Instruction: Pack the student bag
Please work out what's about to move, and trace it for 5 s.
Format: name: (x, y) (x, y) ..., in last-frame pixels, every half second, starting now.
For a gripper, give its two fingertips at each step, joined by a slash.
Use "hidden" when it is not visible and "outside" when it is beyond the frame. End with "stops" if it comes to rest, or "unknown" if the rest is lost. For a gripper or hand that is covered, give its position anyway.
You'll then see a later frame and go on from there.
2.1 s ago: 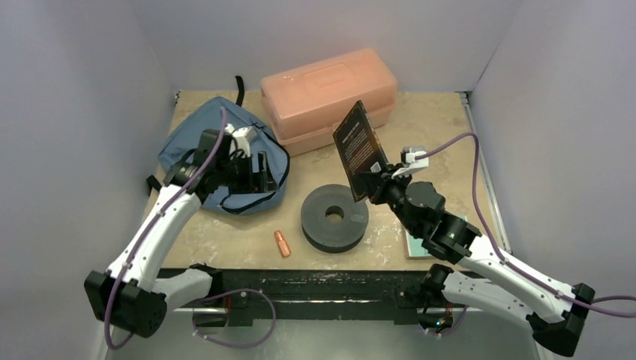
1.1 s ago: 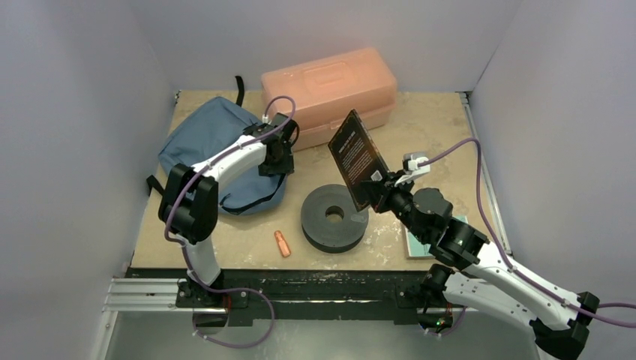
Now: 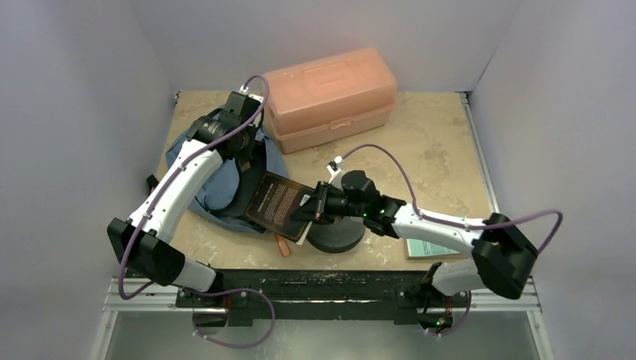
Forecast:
dark brown book: (280, 206) (258, 189) hidden hidden hidden hidden hidden hidden (251, 163) stops
robot's right gripper: (292, 216)/(293, 217) (251, 195)/(251, 195) (240, 170)/(241, 171) (233, 160)/(236, 162) (228, 171)/(246, 176) (238, 178)/(255, 180) (235, 176)/(249, 177) (248, 184)/(266, 182) (304, 180)/(331, 172) (448, 172)/(460, 199) (472, 206)/(477, 235)

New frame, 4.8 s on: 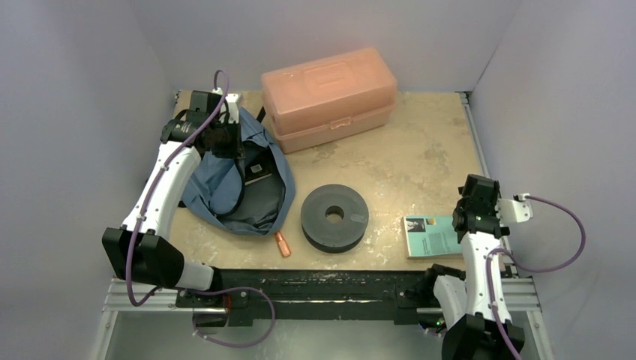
teal and yellow book: (439, 236) (433, 234) (404, 226) (397, 224) (392, 222) (387, 214) (385, 205) (385, 204) (384, 203) (387, 197) (388, 194)
dark grey spool: (334, 218) (333, 218) (327, 219) (325, 219) (322, 219) (319, 220) stops
robot's left gripper: (244, 154)/(245, 154) (246, 155)/(247, 155) (246, 155)/(247, 155) (247, 155)/(248, 155) (239, 149)/(249, 150) (272, 152)/(293, 161) (352, 178)/(371, 187) (359, 194)/(378, 198) (362, 201)/(379, 201) (367, 192)/(382, 190) (382, 178)/(395, 176)
robot's right gripper: (472, 193)/(479, 223) (473, 215)/(475, 244) (417, 186)/(431, 210) (406, 169)/(424, 191) (418, 204)/(435, 227) (408, 202)/(412, 207) (398, 172)/(410, 181) (398, 194)/(409, 203) (393, 195)/(400, 200) (394, 189)/(398, 193) (389, 188)/(392, 191)

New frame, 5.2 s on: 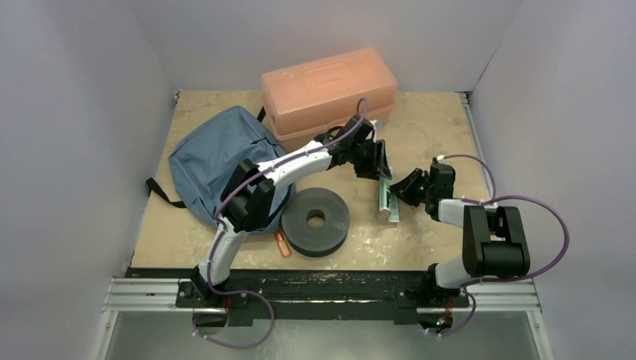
teal and yellow book: (388, 193) (382, 191) (376, 187) (333, 141) (263, 142) (254, 159) (262, 167) (267, 171) (285, 176) (318, 179) (362, 179)
robot's left gripper: (381, 179)/(391, 178) (368, 187)/(377, 186) (373, 180)/(378, 181) (327, 131)/(332, 136) (250, 156)/(255, 161) (250, 160)/(255, 164) (263, 165)/(267, 170) (267, 169)/(271, 175) (273, 179)/(279, 191) (267, 165)/(288, 191) (280, 183)/(300, 193)
robot's right gripper: (387, 189)/(391, 192) (384, 193)/(387, 196) (391, 190)/(402, 198) (390, 148)/(412, 157) (329, 166)/(335, 178) (280, 155)/(285, 179) (276, 142)/(283, 166) (285, 150)/(291, 164) (294, 170)/(297, 174) (331, 174)/(335, 174) (372, 174)/(378, 175)

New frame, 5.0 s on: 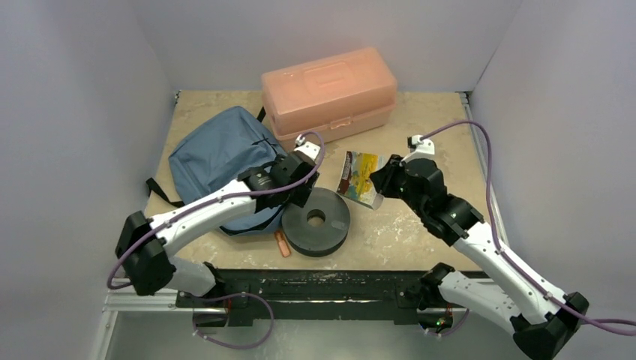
teal and yellow book: (363, 179) (369, 180) (336, 194) (288, 206) (263, 183) hidden hidden hidden hidden (248, 172) (250, 171)
robot's left gripper: (281, 183)/(300, 192) (281, 186)/(287, 189) (260, 166)/(261, 167) (250, 154)/(250, 155) (245, 149)/(246, 150) (238, 149)/(239, 149) (243, 149)/(244, 149) (242, 152)/(243, 153) (243, 152)/(243, 152) (244, 155)/(245, 155) (257, 182)/(258, 182)
robot's right gripper: (373, 174)/(378, 175) (383, 175)/(388, 176) (347, 186)/(351, 186) (304, 195)/(307, 198) (279, 176)/(281, 179) (253, 167)/(256, 169) (236, 159)/(239, 161) (231, 173)/(246, 178) (245, 198)/(265, 192) (283, 204)/(300, 197) (283, 197)/(298, 192)

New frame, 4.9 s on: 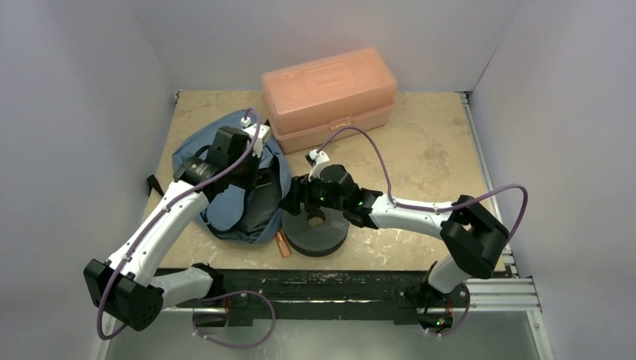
robot's left gripper: (255, 178)/(256, 178) (259, 190)/(260, 190) (253, 190)/(264, 193) (182, 199)/(210, 180) (185, 219)/(200, 194) (196, 210)/(200, 196) (201, 199)/(202, 198) stops
robot's right gripper: (280, 203)/(295, 197) (282, 181)/(297, 177) (275, 161)/(290, 157) (255, 207)/(271, 195) (242, 229)/(255, 216) (229, 217)/(242, 203) (211, 216)/(219, 209) (207, 206)/(215, 202) (206, 203)/(212, 200) stops

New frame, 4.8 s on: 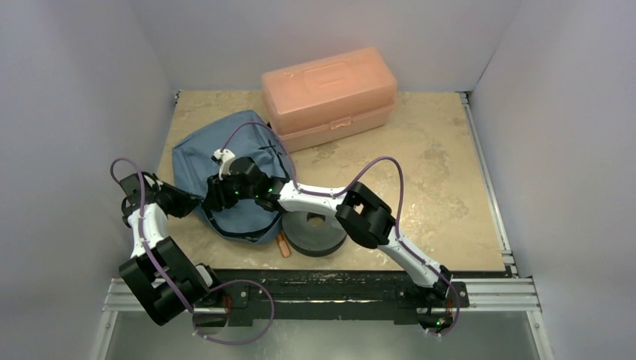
robot's left gripper: (201, 198)/(201, 197) (201, 198)/(202, 197) (202, 200)/(202, 198) (199, 199)/(200, 198) (196, 206)/(200, 196) (230, 226)/(233, 213) (238, 227)/(239, 217) (224, 219)/(224, 218) (193, 214)/(194, 213) (209, 209)/(209, 209) (211, 210)/(212, 209)
robot's right gripper: (203, 207)/(210, 202) (205, 209)/(211, 204) (212, 208)/(212, 208) (237, 231)/(237, 231) (259, 222)/(259, 222) (244, 215)/(244, 215) (244, 219)/(244, 219) (251, 213)/(251, 213) (276, 178)/(276, 178) (238, 224)/(246, 214) (243, 233)/(249, 228)

